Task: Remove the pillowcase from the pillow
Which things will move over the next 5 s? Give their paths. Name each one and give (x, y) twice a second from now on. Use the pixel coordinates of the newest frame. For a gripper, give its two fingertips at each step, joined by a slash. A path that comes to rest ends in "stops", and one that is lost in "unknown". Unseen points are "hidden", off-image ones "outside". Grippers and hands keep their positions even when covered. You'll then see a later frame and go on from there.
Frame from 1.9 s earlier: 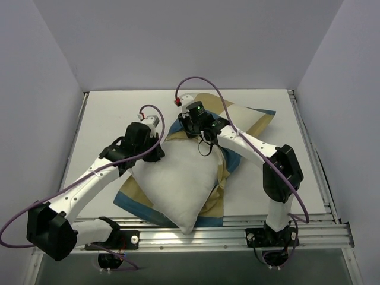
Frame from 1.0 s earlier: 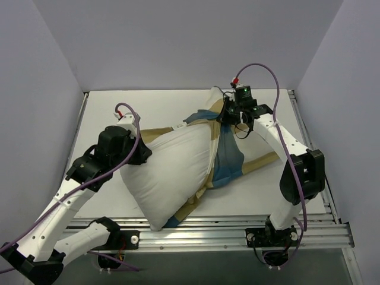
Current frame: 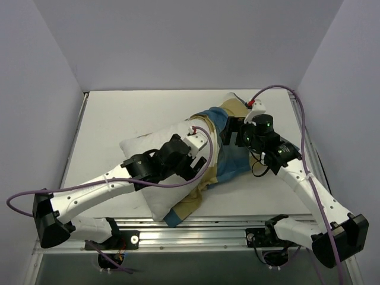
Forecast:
white pillow: (190, 157) (191, 156) (192, 152) (196, 151) (191, 158) (184, 176) (186, 181) (190, 189) (191, 188) (188, 182) (182, 180)
blue, tan and cream pillowcase: (230, 148) (233, 146) (235, 141) (233, 138) (226, 140) (227, 152) (227, 151) (227, 150) (233, 151) (238, 150) (240, 148)
robot's left gripper: (180, 153)/(197, 168) (184, 163)/(196, 171) (192, 159)/(192, 159) (192, 156)/(192, 157) (180, 156)/(180, 156) (167, 178)/(167, 178) (161, 169)/(180, 176) (151, 158)/(170, 159) (172, 158)/(188, 156) (186, 144)/(186, 144) (188, 152)/(189, 153)
robot's right gripper: (220, 134)/(238, 133) (218, 161)/(235, 159) (202, 178)/(218, 175) (198, 177)/(205, 176) (225, 160)/(225, 160) (243, 152)/(243, 152) (235, 142)/(250, 146) (205, 136)/(222, 132) (214, 144)/(230, 144) (221, 141)/(237, 141) (212, 129)/(229, 126)

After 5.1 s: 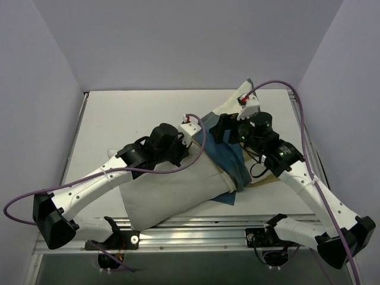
white pillow: (182, 180) (179, 184) (178, 190) (169, 178) (155, 165) (147, 156) (142, 131) (138, 135) (133, 137) stops
blue, tan and cream pillowcase: (240, 147) (235, 147) (233, 151) (247, 144) (253, 136) (259, 133) (271, 112) (265, 117) stops
robot's left gripper: (188, 153)/(188, 154) (185, 156)/(186, 156) (181, 159)/(181, 160) (175, 159)/(175, 160) (140, 155)/(140, 155) (135, 139)/(136, 139) (132, 109)/(136, 108) (114, 107)/(135, 100) (77, 116)/(104, 111) (35, 152)/(67, 145) (41, 173)/(70, 164)
robot's right gripper: (210, 130)/(227, 127) (201, 140)/(213, 136) (215, 132)/(215, 132) (262, 118)/(262, 118) (306, 112)/(306, 112) (299, 87)/(299, 87) (297, 50)/(297, 50) (277, 71)/(292, 79) (299, 65)/(324, 76) (321, 108)/(351, 121) (316, 131)/(345, 141)

